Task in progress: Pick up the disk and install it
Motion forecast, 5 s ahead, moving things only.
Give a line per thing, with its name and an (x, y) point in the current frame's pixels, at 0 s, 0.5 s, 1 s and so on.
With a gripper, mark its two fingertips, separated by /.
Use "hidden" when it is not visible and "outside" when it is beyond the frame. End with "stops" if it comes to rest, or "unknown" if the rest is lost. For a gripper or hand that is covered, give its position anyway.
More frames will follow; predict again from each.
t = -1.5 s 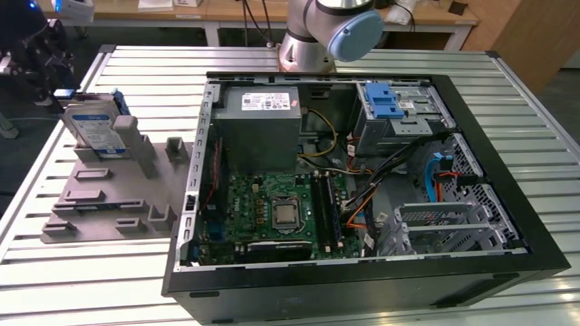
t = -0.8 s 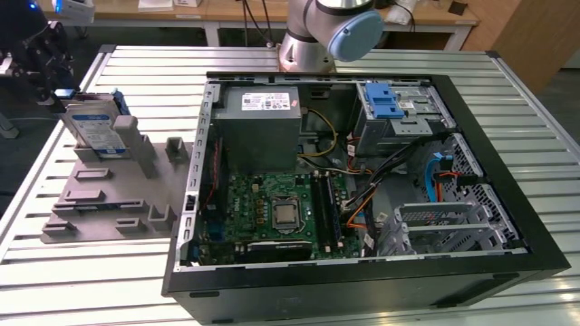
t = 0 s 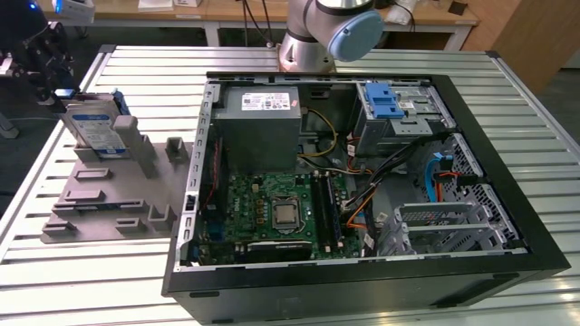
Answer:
gripper: (74, 91)/(61, 111) (74, 92)/(61, 111) (74, 92)/(62, 111) (74, 92)/(62, 112) (75, 92)/(62, 112) (75, 93)/(62, 113) (76, 95)/(63, 115) (77, 98)/(65, 118) (78, 100)/(66, 120) stops

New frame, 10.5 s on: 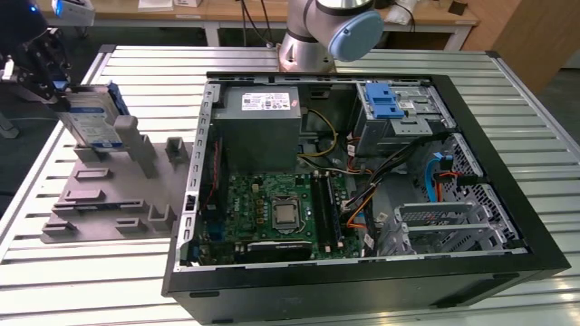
hard disk in blue caddy: (98, 119) (97, 117) (96, 116) (95, 115) (94, 113) (93, 111) stops
gripper: (71, 99)/(64, 110) (70, 98)/(63, 109) (69, 96)/(62, 107) (68, 94)/(61, 105) (66, 92)/(59, 103) (65, 90)/(58, 101) stops

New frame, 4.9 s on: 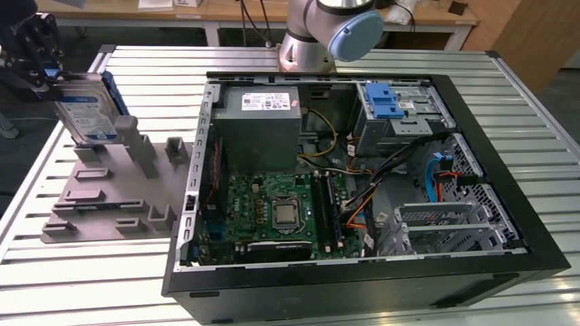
hard disk in blue caddy: (92, 109) (90, 106) (89, 104) (87, 101) (85, 98) (84, 96) (82, 92) (80, 88) (78, 85) (76, 81) (75, 79)
gripper: (63, 88)/(56, 99) (62, 86)/(55, 97) (60, 82)/(52, 93) (57, 78)/(49, 89) (55, 75)/(47, 86) (54, 74)/(47, 85) (53, 71)/(45, 82) (49, 66)/(41, 77) (47, 62)/(38, 73) (44, 58)/(35, 69) (42, 54)/(33, 65)

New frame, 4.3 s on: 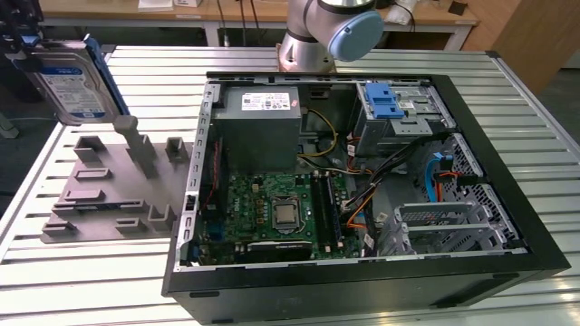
hard disk in blue caddy: (77, 82) (75, 80) (74, 77) (72, 74) (70, 72) (70, 71) (70, 71) (68, 68) (67, 64) (65, 60) (65, 57)
gripper: (45, 59)/(36, 70) (42, 55)/(34, 66) (41, 53)/(32, 63) (39, 50)/(30, 61) (37, 46)/(28, 57) (36, 46)/(27, 56) (36, 45)/(27, 56) (34, 43)/(25, 53) (30, 36)/(21, 47) (29, 32)/(19, 43) (30, 31)/(20, 41)

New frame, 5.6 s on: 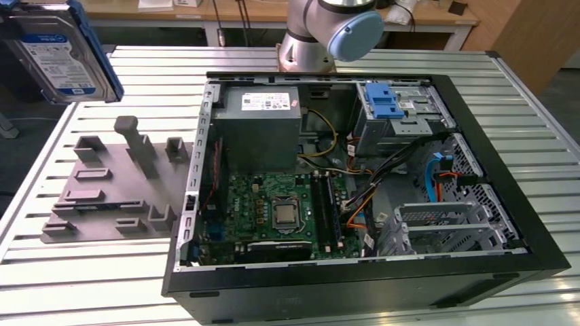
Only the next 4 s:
hard disk in blue caddy: (63, 53) (62, 51) (60, 49) (58, 48) (57, 49) (55, 49) (52, 46) (50, 43) (49, 41)
gripper: (28, 27)/(18, 38) (24, 21)/(13, 32) (22, 19)/(11, 30) (21, 20)/(10, 30) (19, 20)/(9, 31) (16, 23)/(6, 34) (13, 21)/(2, 32) (9, 14)/outside (6, 11)/outside

